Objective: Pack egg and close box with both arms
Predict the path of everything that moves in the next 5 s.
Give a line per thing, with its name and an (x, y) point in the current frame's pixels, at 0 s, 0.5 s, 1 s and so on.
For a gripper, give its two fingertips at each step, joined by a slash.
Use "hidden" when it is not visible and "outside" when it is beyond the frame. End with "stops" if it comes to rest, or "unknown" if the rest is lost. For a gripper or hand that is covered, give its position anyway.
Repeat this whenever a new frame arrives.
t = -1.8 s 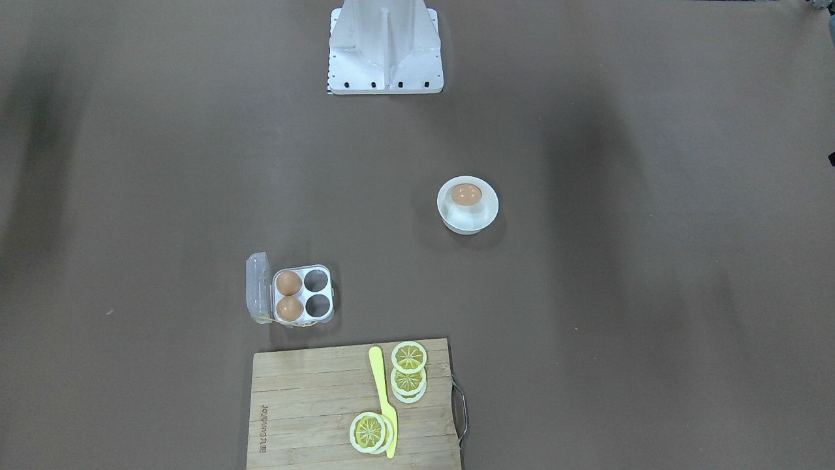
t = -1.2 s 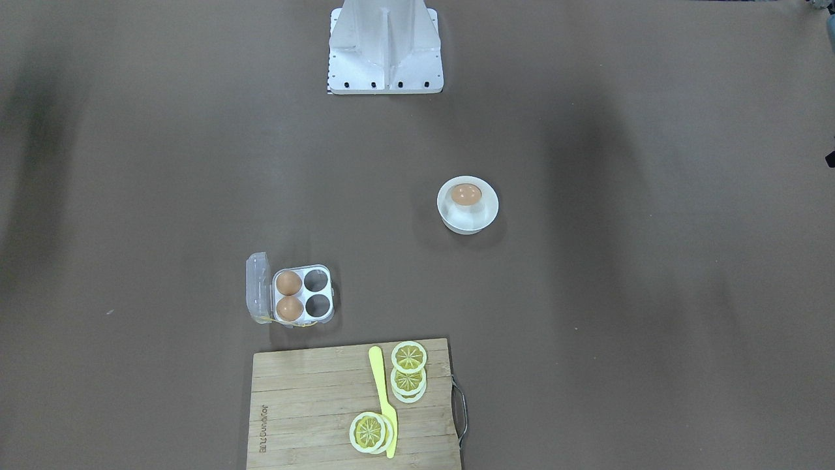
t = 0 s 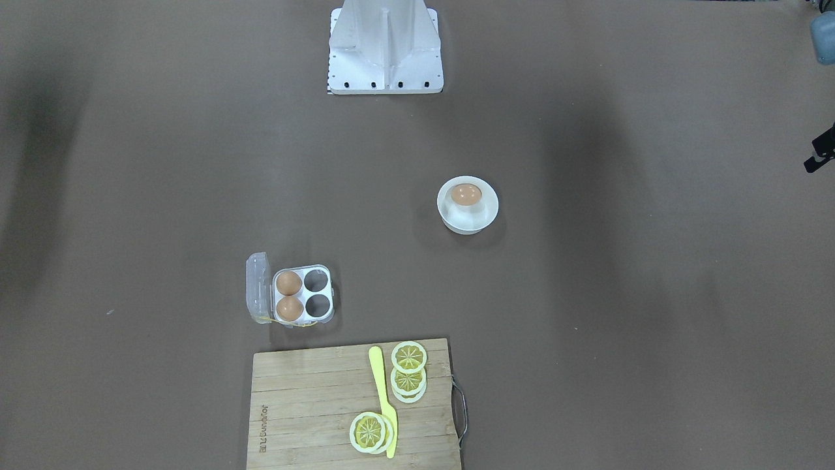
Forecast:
robot's left gripper: outside/(808, 170) (784, 185)/(740, 187) (621, 186)/(584, 200) (523, 172)/(487, 196) (495, 168)/(464, 196) (480, 177)/(454, 207) (476, 178)/(453, 204) (472, 181)/(451, 204) (471, 186)/(451, 207) (469, 188)/(452, 206) (463, 182)/(445, 194)

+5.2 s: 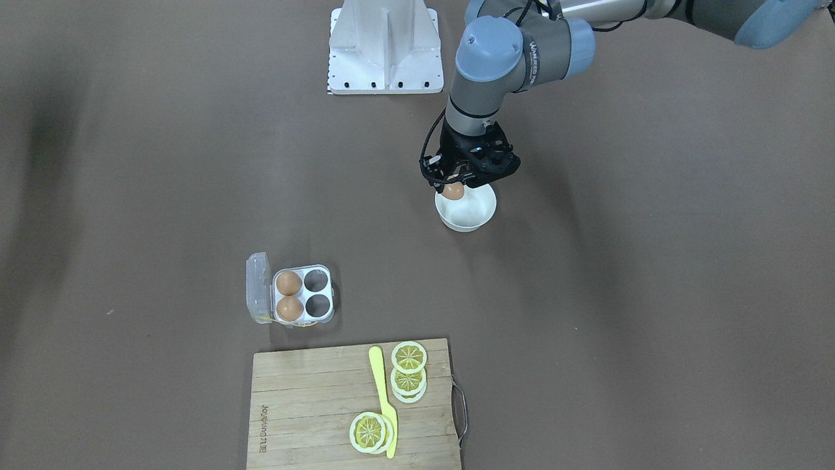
brown egg: (453, 188) (422, 229) (391, 270) (355, 272) (334, 269) (322, 268) (315, 269) (308, 271) (308, 273) (313, 277) (314, 278)
robot's left gripper: (460, 182)/(439, 190) (430, 215)/(406, 206) (402, 274)/(376, 261) (374, 276)/(349, 264) (346, 274)/(322, 262) (334, 271)/(312, 258) (322, 269)/(300, 257) (319, 271)/(298, 259) (317, 274)/(297, 262) (321, 275)/(290, 257) (328, 278)/(286, 254)

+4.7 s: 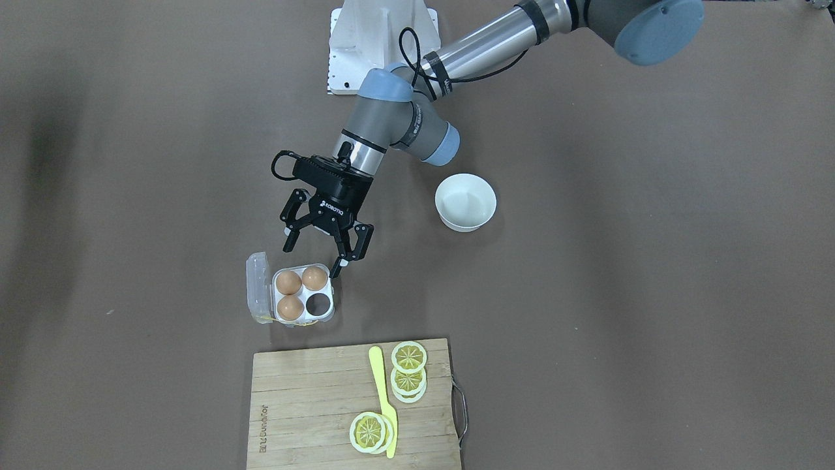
robot's left gripper: (329, 277)/(287, 253) (326, 279)/(285, 254) (413, 267)/(369, 242) (557, 254)/(512, 242) (745, 232)/(698, 227) (780, 223)/(733, 218) (781, 222)/(735, 217) (778, 222)/(732, 218) (778, 219)/(733, 215) (787, 211)/(742, 204) outside/(798, 189)
robot's right gripper: outside outside (20, 227)/outside (145, 267)/(89, 277) (225, 283)/(172, 289) (271, 295)/(237, 296) (305, 283)/(305, 283) (200, 292)/(197, 292) (17, 286)/outside outside outside

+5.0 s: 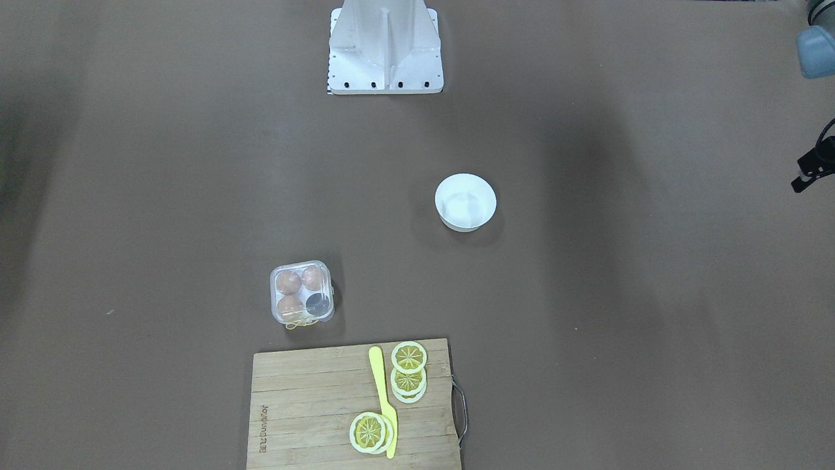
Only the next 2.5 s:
robot's left gripper: outside/(794, 190) outside/(828, 179) outside outside outside outside

